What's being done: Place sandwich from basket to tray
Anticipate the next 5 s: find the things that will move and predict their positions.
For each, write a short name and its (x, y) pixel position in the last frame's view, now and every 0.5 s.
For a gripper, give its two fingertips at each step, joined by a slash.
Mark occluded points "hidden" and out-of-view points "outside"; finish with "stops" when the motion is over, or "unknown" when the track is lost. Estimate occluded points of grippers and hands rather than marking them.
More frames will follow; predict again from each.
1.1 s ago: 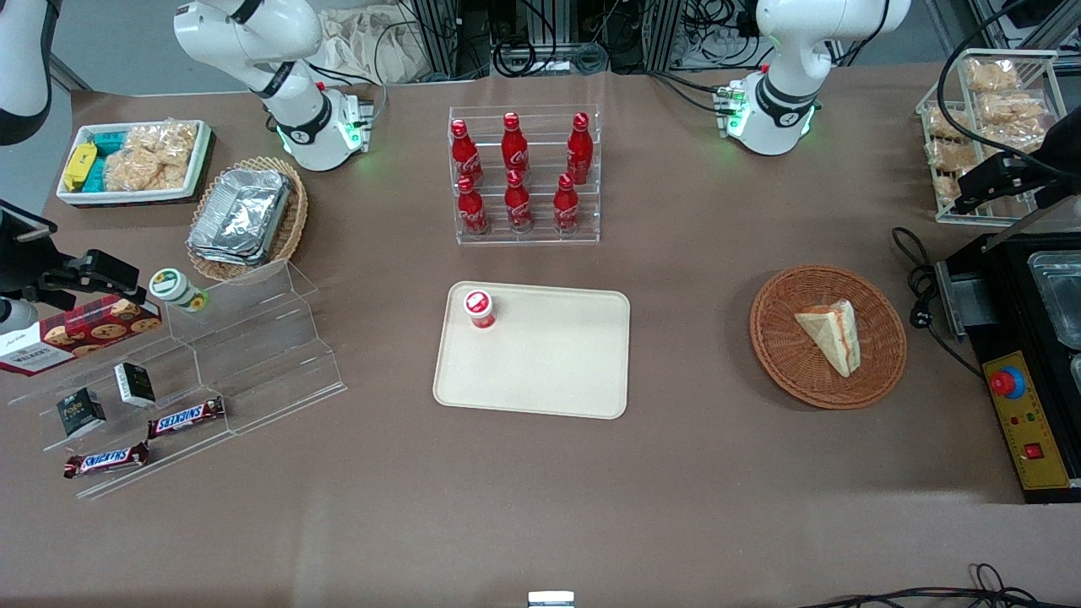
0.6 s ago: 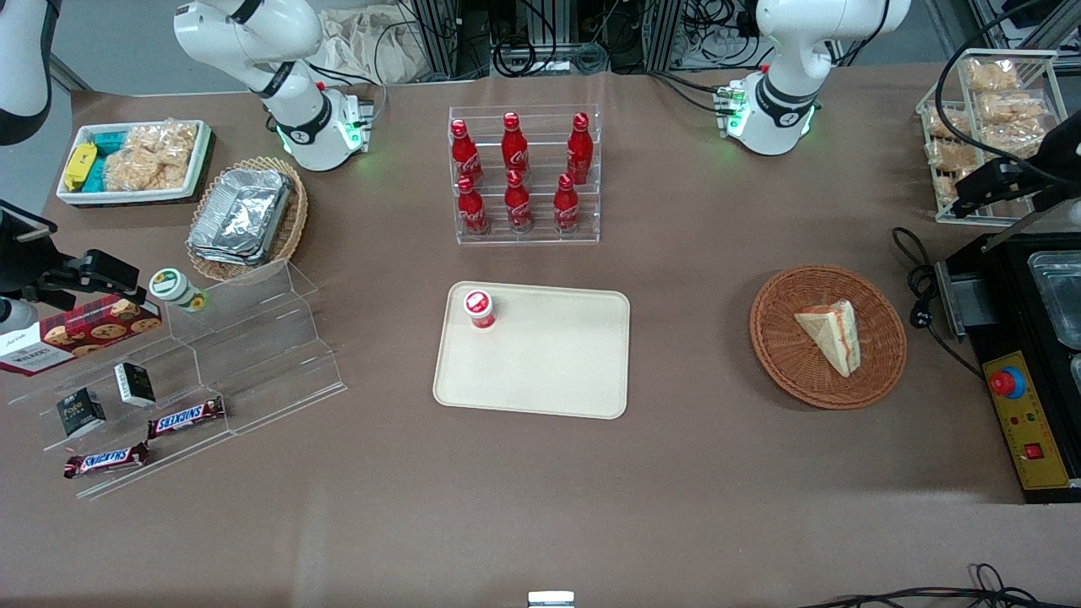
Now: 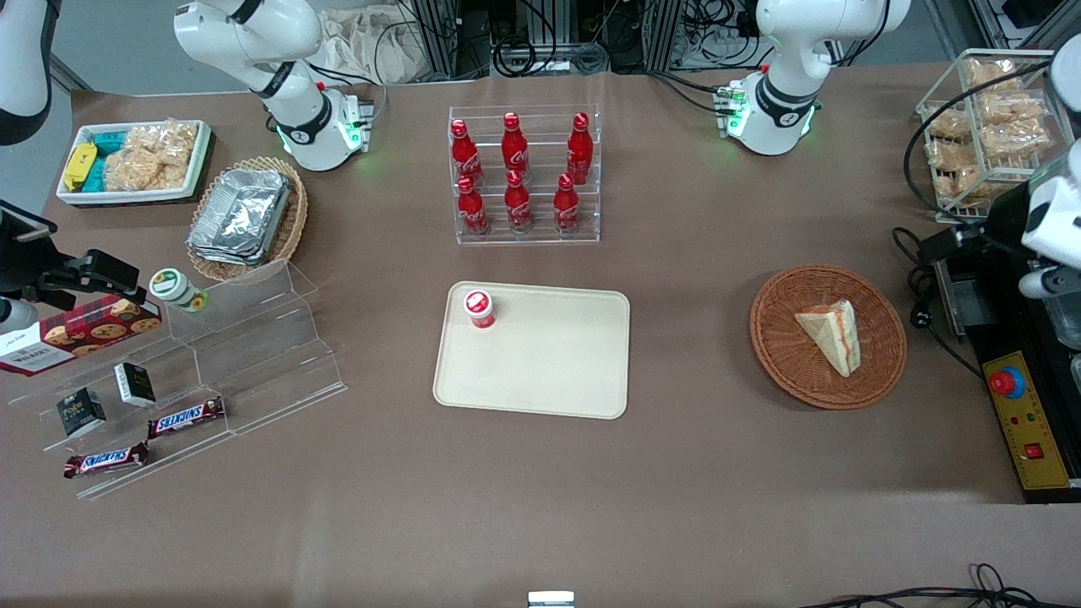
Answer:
wrapped triangular sandwich: (831, 334) (831, 334) (831, 334) (831, 334) (829, 332) (808, 306) (786, 279) (708, 267) (641, 334) (603, 351) hidden
gripper: (922, 270)/(980, 256) (872, 324)/(917, 303) (837, 344)/(876, 323) (819, 345)/(854, 325) (828, 340)/(843, 332) (859, 324)/(872, 317) (819, 272)/(837, 267) (693, 247)/(710, 243) (623, 313)/(638, 310) (593, 341)/(606, 338) (585, 341)/(606, 337)

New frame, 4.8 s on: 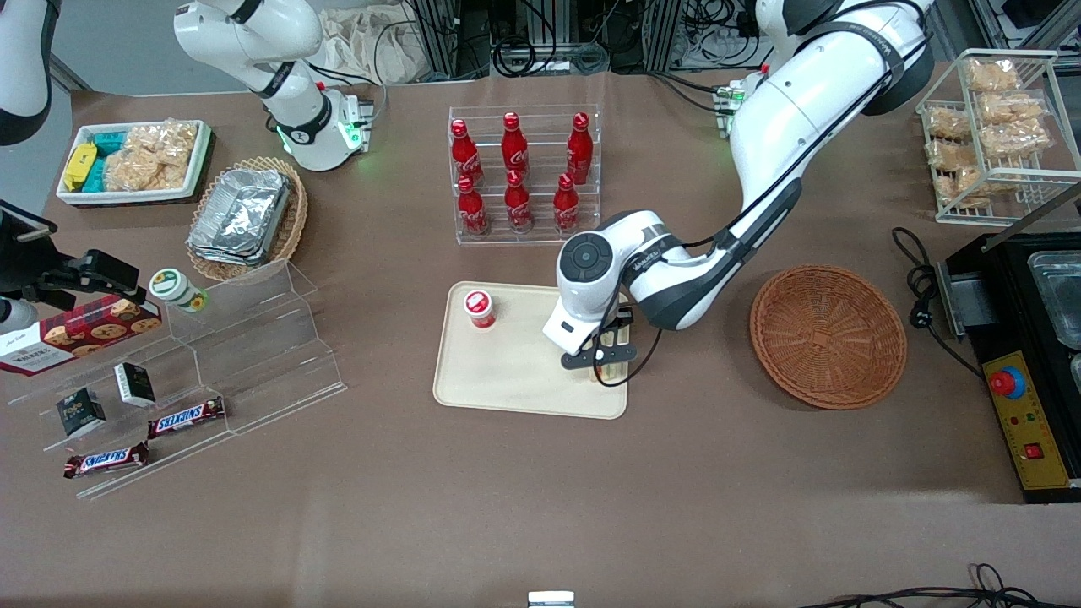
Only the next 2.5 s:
gripper: (588, 340)/(602, 338) (574, 351)/(615, 341) (630, 355)/(678, 329) (714, 343)/(768, 317) (828, 318)/(890, 299) (906, 274)/(971, 265)

